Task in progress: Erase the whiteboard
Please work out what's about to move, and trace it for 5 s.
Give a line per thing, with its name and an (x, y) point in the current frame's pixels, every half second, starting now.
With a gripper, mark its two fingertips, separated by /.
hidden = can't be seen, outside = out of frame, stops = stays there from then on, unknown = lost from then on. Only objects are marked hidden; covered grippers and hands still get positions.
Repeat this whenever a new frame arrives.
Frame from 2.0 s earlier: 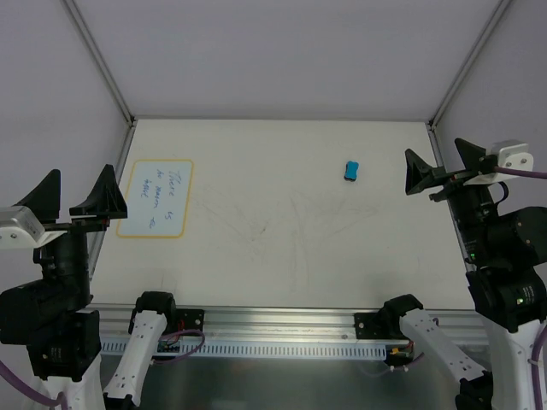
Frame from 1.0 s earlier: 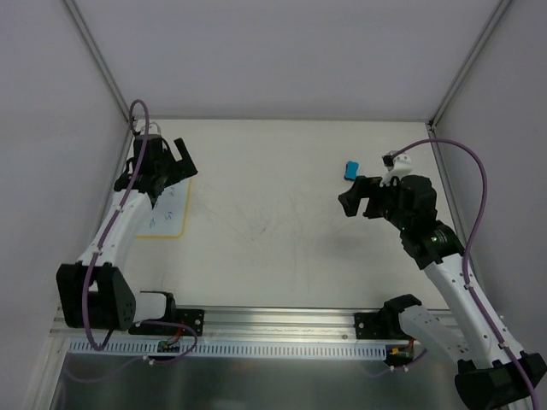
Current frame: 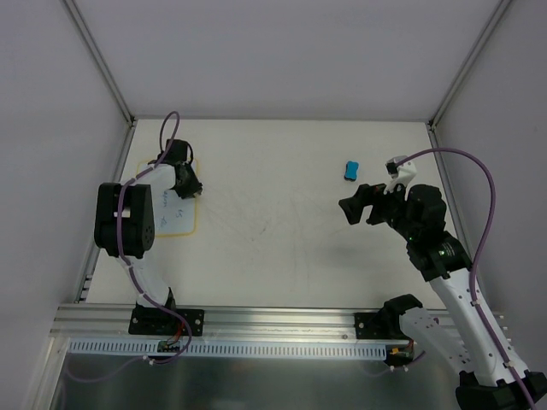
yellow-framed whiteboard: (166, 197) (230, 212) (264, 231) (264, 231) (264, 231) (264, 231) (264, 231) (264, 231) (264, 231) (266, 231) (272, 231)
blue eraser: (351, 171) (351, 171) (351, 171) (351, 171) (351, 171) (351, 171) (352, 172) (334, 182) (300, 202) (279, 224) (282, 234)
robot's left gripper: (197, 194)/(201, 192) (269, 210)/(271, 210) (291, 226)/(306, 225) (234, 192)/(260, 187) (202, 221)/(227, 212) (202, 221)/(225, 213) (204, 224)/(224, 216) (214, 224)/(227, 220) (226, 215)/(229, 214) (232, 215)/(232, 215) (233, 219)/(238, 217)
robot's right gripper: (340, 201)/(367, 195) (344, 200)/(371, 195) (351, 197)/(379, 202) (354, 165)/(376, 172) (346, 167)/(364, 173) (345, 170)/(360, 175) (349, 171)/(356, 173) (328, 180)/(336, 179) (293, 201)/(300, 199) (272, 226)/(279, 224) (276, 235)/(283, 233)

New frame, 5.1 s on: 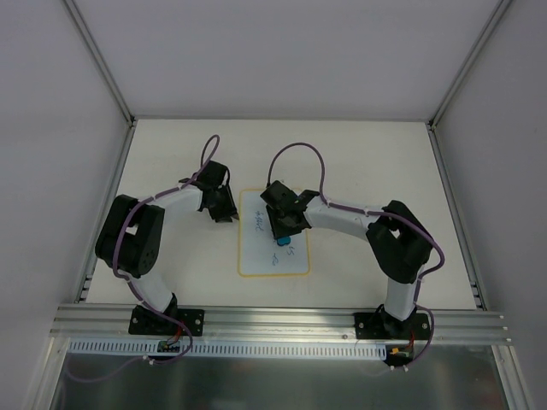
yellow-framed whiteboard: (273, 231) (274, 231) (283, 230) (285, 229) (287, 229) stops
blue eraser: (282, 236) (282, 235) (275, 241) (272, 232) (269, 212) (268, 213) (283, 222) (293, 212) (272, 204) (304, 194) (297, 206)
robot's left gripper: (234, 219)/(239, 217) (243, 217)/(243, 217) (249, 221)/(249, 221) stops
robot's right gripper: (277, 236)/(284, 234) (277, 234)/(284, 232) (271, 243)/(278, 241) (270, 231)/(277, 230) (263, 210)/(271, 210) (268, 215)/(275, 214) (271, 227)/(279, 226) (304, 210)/(311, 211) (269, 204)/(276, 203) (297, 195)/(304, 196) (293, 207)/(300, 207)

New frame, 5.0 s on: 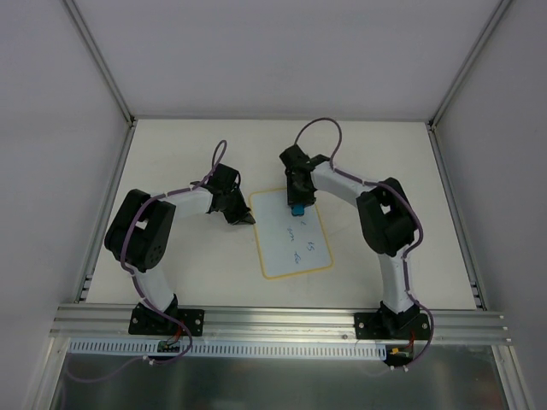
blue eraser: (297, 206) (297, 223) (302, 230) (294, 242) (300, 247) (291, 255) (304, 254) (285, 260) (275, 262) (322, 240) (344, 218)
robot's right gripper: (293, 207)/(300, 207) (288, 226)/(296, 225) (295, 231)/(302, 230) (287, 241)/(294, 240) (302, 244)/(309, 243) (274, 258)/(281, 255) (307, 250)/(315, 249) (272, 265)/(278, 261) (271, 262)/(278, 258) (316, 244)/(323, 243) (340, 217)/(347, 218)

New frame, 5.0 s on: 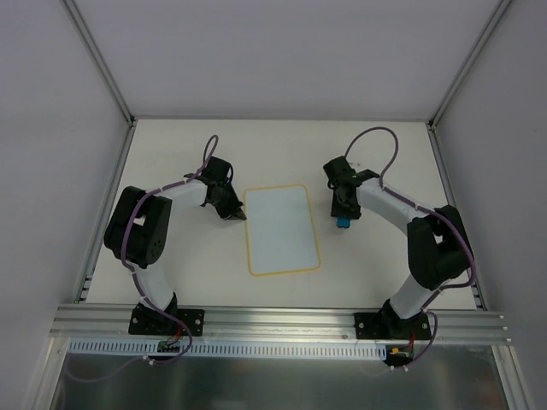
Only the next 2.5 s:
blue eraser: (344, 219) (373, 187) stops
robot's left gripper: (244, 217)/(244, 217) (242, 216)/(242, 216) (229, 216)/(245, 209) (200, 168)/(228, 160) (102, 103)/(147, 94) (36, 114)/(90, 102)
robot's right gripper: (340, 217)/(347, 218) (369, 185)/(375, 188) (364, 187)/(382, 195) (399, 148)/(427, 160) (471, 106)/(520, 119) (483, 117)/(536, 129)

